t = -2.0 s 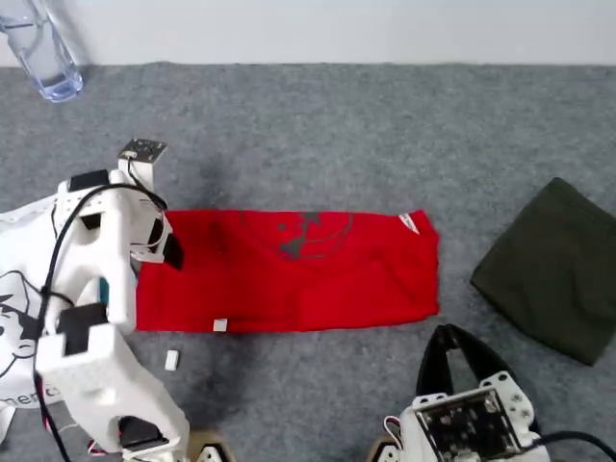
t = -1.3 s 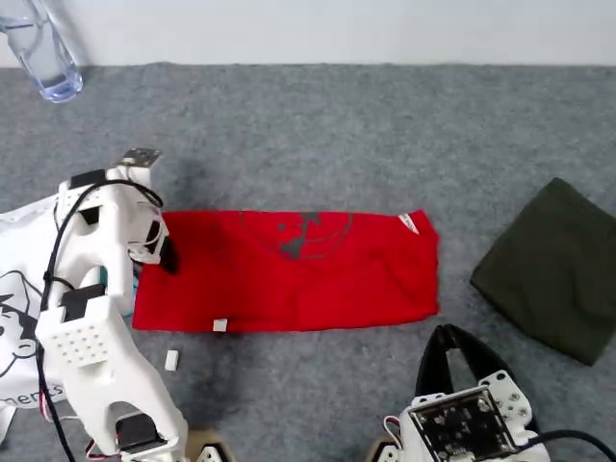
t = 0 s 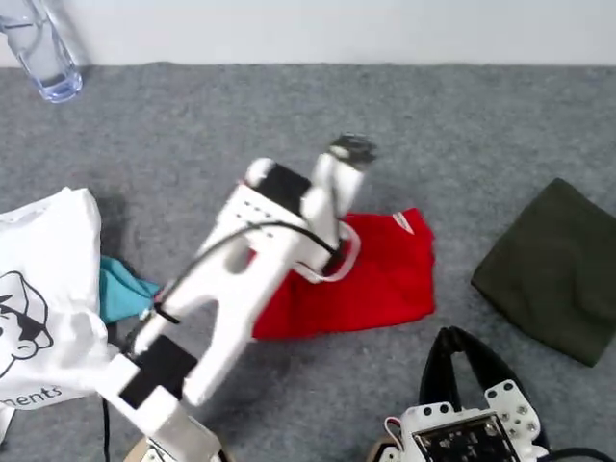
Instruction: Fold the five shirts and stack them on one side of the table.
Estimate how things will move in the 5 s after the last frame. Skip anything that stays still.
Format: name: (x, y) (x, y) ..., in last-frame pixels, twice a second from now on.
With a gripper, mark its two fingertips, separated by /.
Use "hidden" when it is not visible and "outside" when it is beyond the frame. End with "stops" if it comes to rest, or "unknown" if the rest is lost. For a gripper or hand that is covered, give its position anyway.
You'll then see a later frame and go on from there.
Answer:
red shirt: (337, 273) (359, 272) (367, 268) (366, 274) (364, 277) (364, 276) (364, 276) (364, 276) (364, 276) (363, 272) (365, 266)
left gripper: (325, 270)/(319, 268) (406, 273)/(400, 269) (437, 273)/(423, 263) (445, 265)/(422, 248) (379, 218)/(351, 205) (265, 219)/(232, 212) (150, 268)/(113, 265) (115, 287)/(78, 283) stops
right gripper: (444, 329)/(453, 328) (444, 329)/(453, 328) (444, 329)/(453, 328) (444, 329)/(453, 328) (441, 327)/(450, 326) (434, 305)/(450, 302) (425, 272)/(452, 265) (423, 251)/(456, 247) (420, 245)/(455, 241) (423, 236)/(444, 234) (429, 228)/(441, 226)

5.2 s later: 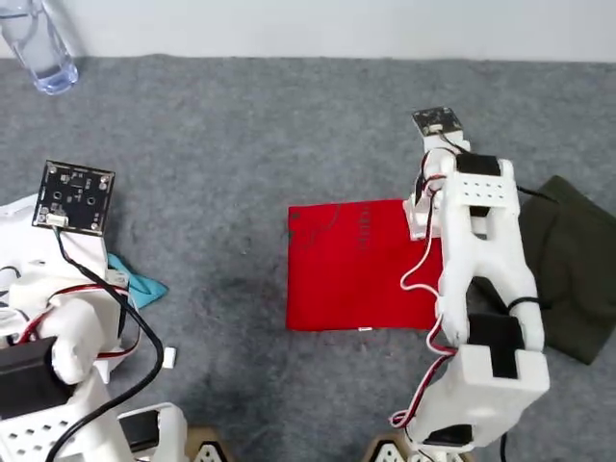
red shirt: (366, 264) (366, 264) (366, 264) (377, 261) (389, 258) (394, 255) (394, 255) (394, 255) (394, 255) (394, 255) (401, 251)
right gripper: (431, 225)/(443, 223) (406, 232)/(441, 229) (404, 251)/(439, 249) (416, 241)/(438, 233) (428, 231)/(438, 217) (430, 229)/(442, 210) (410, 229)/(439, 217) (405, 261)/(437, 268) (400, 272)/(431, 291) (395, 255)/(429, 280) (408, 246)/(433, 264)

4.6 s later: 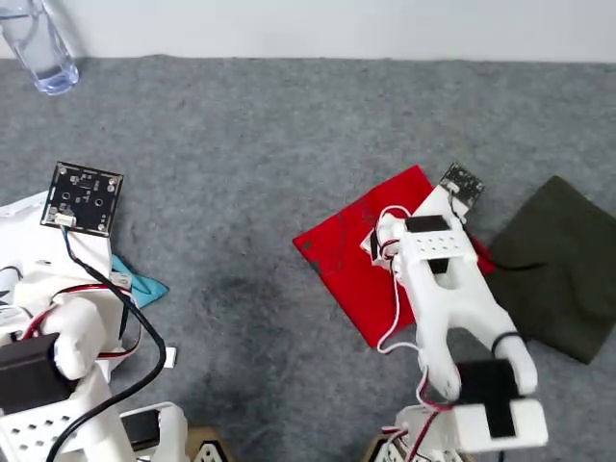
red shirt: (394, 255) (403, 249) (413, 244) (481, 225) (532, 231) (551, 243) (560, 249) (564, 255) (568, 262) stops
left gripper: (121, 292)/(85, 286) (121, 292)/(85, 286) (121, 292)/(85, 286) (121, 292)/(85, 286) (121, 292)/(85, 286) (121, 292)/(85, 286) (121, 292)/(85, 286) (121, 292)/(85, 286) (121, 293)/(85, 286) (105, 316)/(70, 303) (84, 346)/(52, 325)
right gripper: (395, 251)/(428, 276) (411, 245)/(434, 261) (428, 238)/(440, 247) (494, 219)/(502, 222) (549, 222)/(557, 222) (573, 235)/(581, 234) (576, 243)/(589, 242) (565, 250)/(586, 248) (554, 256)/(583, 255) (534, 277)/(564, 275) (511, 303)/(541, 298)

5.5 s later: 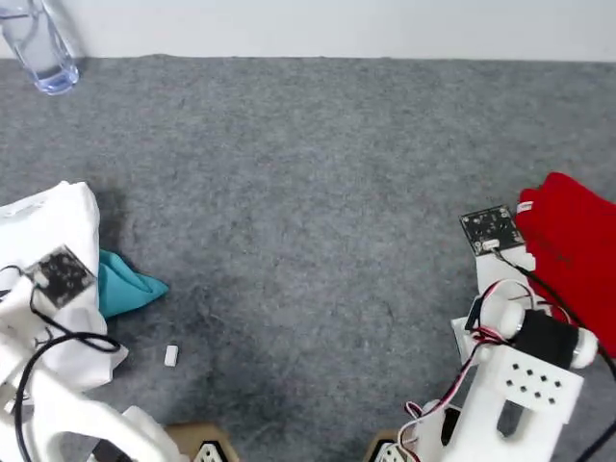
white shirt with cartoon print: (42, 298) (42, 295) (45, 261) (98, 248) (158, 263) (173, 285) (175, 301) stops
left gripper: (63, 375)/(34, 346) (71, 377)/(57, 359) (61, 298)/(55, 292) (143, 262)/(137, 256) (214, 286)/(207, 272) (170, 315)/(158, 290) (131, 318)/(115, 296) (108, 297)/(95, 283) (85, 276)/(75, 269) stops
right gripper: (489, 328)/(518, 321) (489, 328)/(518, 321) (489, 328)/(518, 321) (489, 328)/(518, 321) (489, 329)/(517, 321) (465, 334)/(493, 321) (412, 349)/(435, 328) (365, 370)/(382, 344) (318, 392)/(329, 360) (282, 394)/(293, 363) (267, 382)/(275, 360)

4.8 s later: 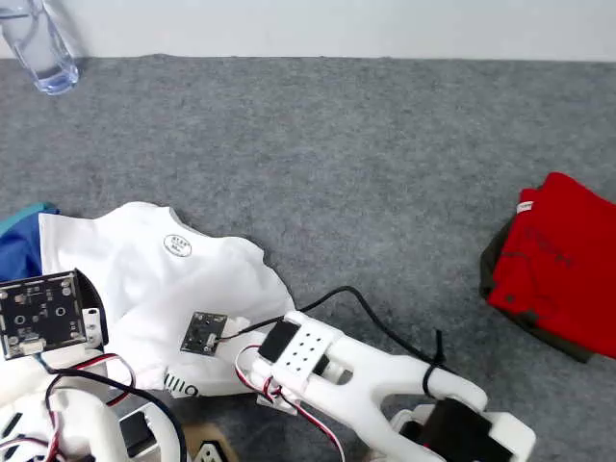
white shirt with cartoon print: (173, 303) (169, 302) (169, 297) (217, 304) (277, 296) (304, 294) (308, 294) (310, 290) (314, 280) (319, 248) (320, 229)
left gripper: (85, 276)/(75, 269) (85, 276)/(75, 269) (85, 276)/(75, 269) (109, 274)/(97, 271) (194, 301)/(164, 277) (238, 346)/(210, 304) (246, 361)/(225, 312) (238, 328)/(225, 299) (232, 277)/(226, 270) (247, 196)/(239, 190) (253, 145)/(232, 137)
right gripper: (270, 393)/(280, 363) (262, 366)/(266, 355) (290, 321)/(295, 314) (374, 250)/(379, 243) (465, 227)/(471, 221) (492, 230)/(499, 224) (495, 232)/(501, 226) (495, 232)/(501, 226) (494, 229)/(501, 224) (493, 216)/(500, 210) (492, 201)/(499, 195)

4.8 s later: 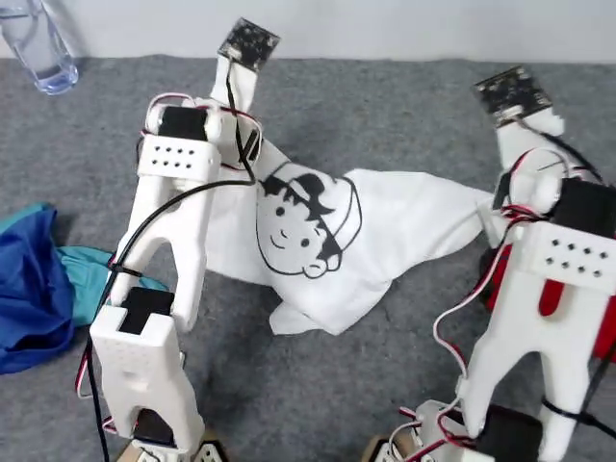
white shirt with cartoon print: (322, 229) (318, 229) (298, 232) (279, 236) (308, 252) (321, 259) (321, 260) (323, 259) (328, 254) (332, 258) (326, 273)
left gripper: (256, 147)/(247, 142) (248, 141)/(210, 128) (212, 158)/(168, 150) (176, 176)/(127, 171) (209, 226)/(163, 210) (277, 328)/(240, 297) (320, 373)/(288, 342) (330, 349)/(304, 328) (285, 308)/(279, 302) (231, 297)/(228, 283) (230, 338)/(222, 285)
right gripper: (492, 208)/(499, 202) (492, 192)/(499, 185) (399, 159)/(410, 146) (306, 127)/(321, 107) (403, 162)/(412, 155) (470, 189)/(478, 184) (472, 195)/(479, 190) (473, 197)/(481, 193) (481, 208)/(488, 203) (482, 241)/(490, 236) (484, 254)/(492, 248)

